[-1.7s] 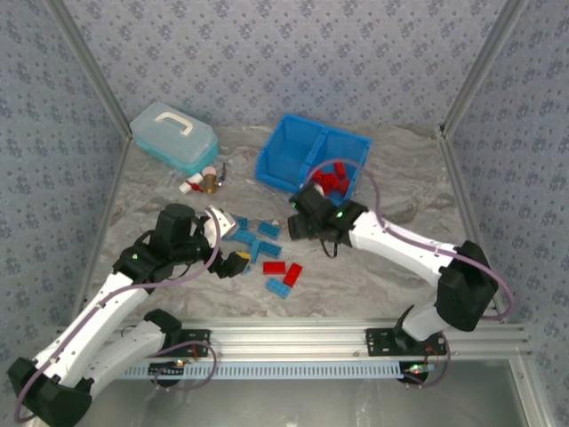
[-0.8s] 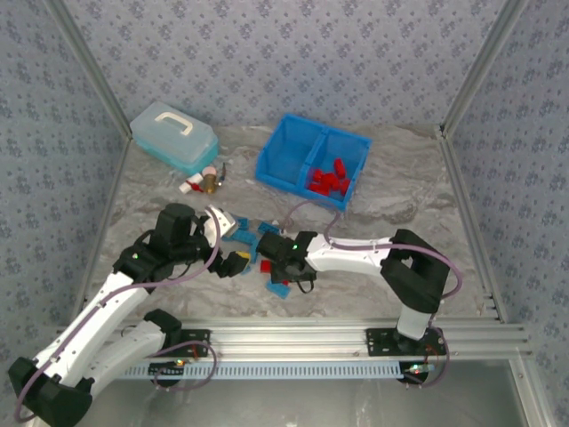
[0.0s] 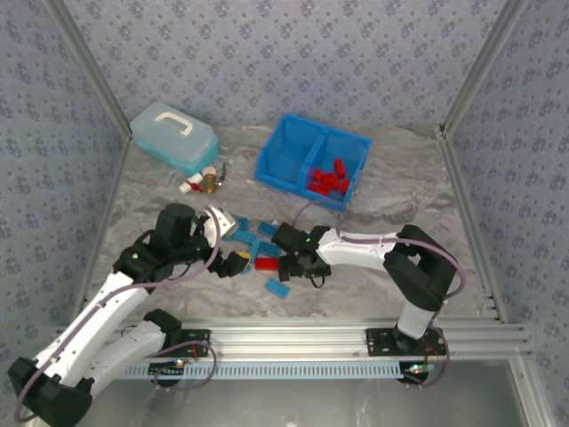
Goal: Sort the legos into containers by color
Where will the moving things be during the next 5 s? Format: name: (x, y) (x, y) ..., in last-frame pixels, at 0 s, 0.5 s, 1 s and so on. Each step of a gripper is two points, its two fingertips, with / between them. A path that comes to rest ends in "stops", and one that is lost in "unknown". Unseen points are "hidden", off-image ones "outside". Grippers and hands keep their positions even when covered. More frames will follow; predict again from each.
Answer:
blue lego brick: (244, 263) (244, 263) (244, 263) (244, 263) (244, 263) (244, 263) (242, 263) (240, 262) (234, 257) (229, 256) (225, 255)
robot's left gripper: (228, 231)/(248, 256) (228, 231)/(248, 256) (228, 231)/(248, 256) (228, 231)/(248, 256) (228, 231)/(248, 256) (228, 231)/(248, 256) (214, 224)/(238, 248) (195, 221)/(224, 244) (198, 222)/(225, 245) (198, 222)/(226, 245) (213, 226)/(236, 252)
robot's right gripper: (288, 274)/(317, 270) (289, 266)/(317, 260) (288, 265)/(312, 260) (290, 264)/(308, 260) (317, 185)/(336, 184) (319, 166)/(345, 165) (278, 226)/(309, 221) (255, 269)/(286, 262) (254, 269)/(281, 264) (260, 266)/(280, 263) (321, 178)/(341, 180)

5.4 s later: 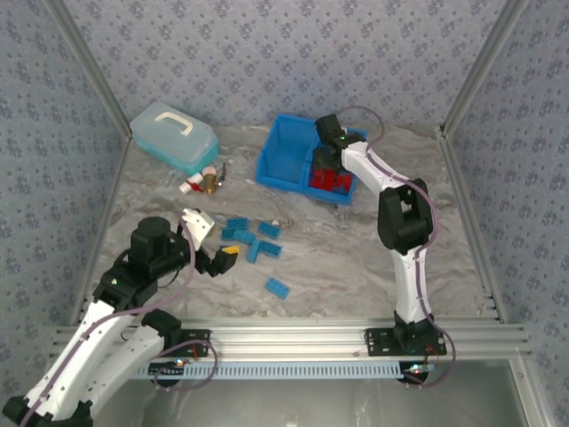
blue two-compartment bin: (312, 158) (307, 173) (298, 205) (295, 205) (292, 204) (299, 200) (315, 179) (317, 173) stops
red lego brick: hidden (322, 176) (314, 198) (311, 197) (310, 196) (318, 192) (330, 174) (331, 167) stops
red lego brick: (329, 179) (328, 183) (320, 214) (318, 214) (316, 212) (321, 207) (338, 189) (339, 183) (339, 183) hidden hidden
robot's left gripper: (213, 223)/(238, 248) (258, 260)/(264, 296) (281, 285)/(273, 315) (288, 288)/(279, 312) (288, 287)/(281, 308) (286, 285)/(281, 308) (286, 285)/(282, 308) (286, 284)/(281, 307) (286, 288)/(285, 298) (305, 171)/(310, 180) (294, 155)/(302, 159)
robot's right gripper: (322, 163)/(346, 164) (320, 162)/(349, 162) (319, 184)/(351, 183) (311, 190)/(341, 185) (288, 172)/(316, 170) (296, 185)/(303, 185) (317, 163)/(323, 164) (303, 143)/(329, 146) (337, 158)/(367, 162) (342, 180)/(371, 187) (336, 188)/(365, 194)

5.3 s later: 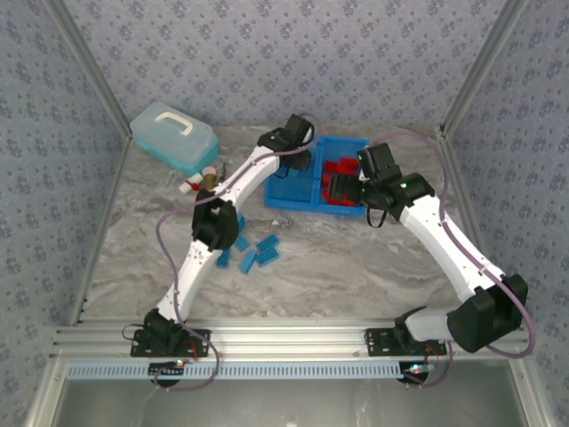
blue lego brick: (238, 222) (238, 222) (238, 222) (238, 222) (238, 222) hidden hidden hidden (314, 167) stops
robot's left gripper: (295, 160)/(303, 162) (294, 149)/(314, 156) (241, 190)/(262, 201) (226, 214)/(247, 218) (236, 219)/(241, 220) (271, 157)/(277, 159) (301, 158)/(307, 161) (298, 154)/(315, 164) (270, 190)/(287, 206) (237, 254)/(254, 263) (240, 265)/(248, 269)
robot's right gripper: (336, 190)/(365, 196) (338, 188)/(368, 194) (333, 191)/(364, 196) (330, 193)/(360, 197) (329, 193)/(360, 197) (328, 194)/(359, 198) (328, 194)/(359, 198) (330, 194)/(361, 198) (329, 194)/(360, 198) (327, 194)/(358, 198) (324, 196)/(355, 199)

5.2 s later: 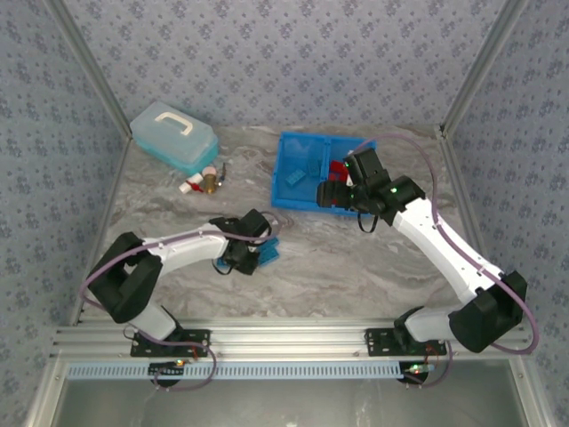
blue lego brick: (267, 256) (270, 258) (270, 258) (270, 258) (270, 258) (268, 260) (263, 266) (257, 271) stops
robot's left gripper: (243, 265)/(248, 267) (268, 181)/(274, 183) (299, 172)/(305, 174) (297, 174)/(312, 181) (256, 204)/(272, 214) (260, 233)/(275, 244) (262, 240)/(273, 248) (268, 219)/(275, 224) (295, 164)/(303, 167) (296, 168)/(312, 175) (267, 188)/(286, 195)

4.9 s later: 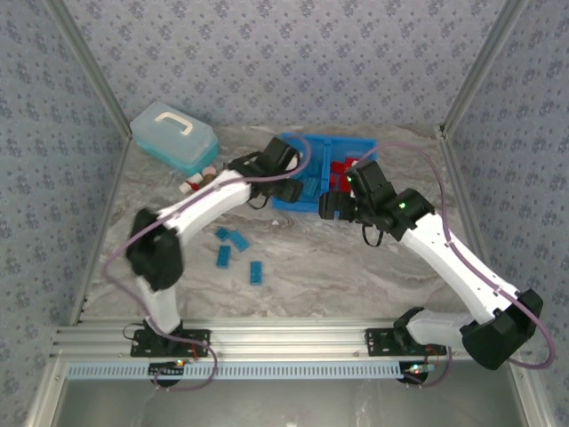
blue lego brick: (256, 272) (256, 272) hidden hidden hidden hidden hidden (305, 181) stops
robot's left gripper: (278, 184)/(295, 191) (243, 249)/(272, 253) (248, 275)/(263, 276) (261, 248)/(273, 250) (283, 180)/(294, 181) (298, 175)/(314, 176) (286, 173)/(305, 177) (209, 247)/(235, 250) (211, 258)/(228, 258) (218, 250)/(228, 250) (273, 179)/(283, 180)

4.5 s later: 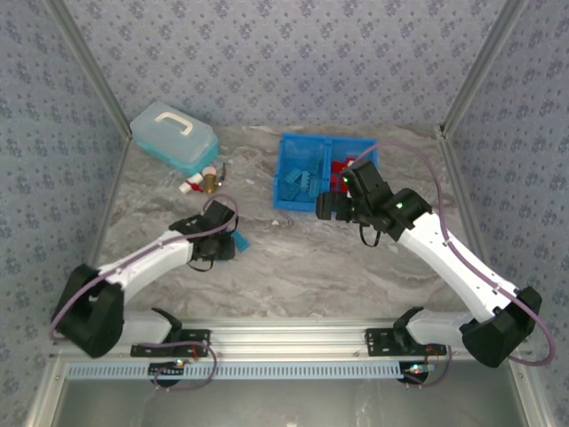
blue lego brick: (220, 251) hidden hidden hidden (302, 176) (302, 176) (302, 176) (302, 176) hidden hidden (302, 176)
blue lego brick: (238, 240) (238, 240) (238, 240) (238, 240) (238, 240) (238, 241) (237, 242) hidden hidden hidden (294, 181)
robot's left gripper: (217, 252)/(227, 251) (272, 180)/(282, 180) (303, 156)/(312, 157) (298, 163)/(317, 167) (227, 179)/(252, 182) (219, 237)/(244, 229) (233, 242)/(241, 239) (277, 175)/(284, 173) (293, 177)/(306, 177) (266, 166)/(285, 168) (203, 228)/(234, 229)

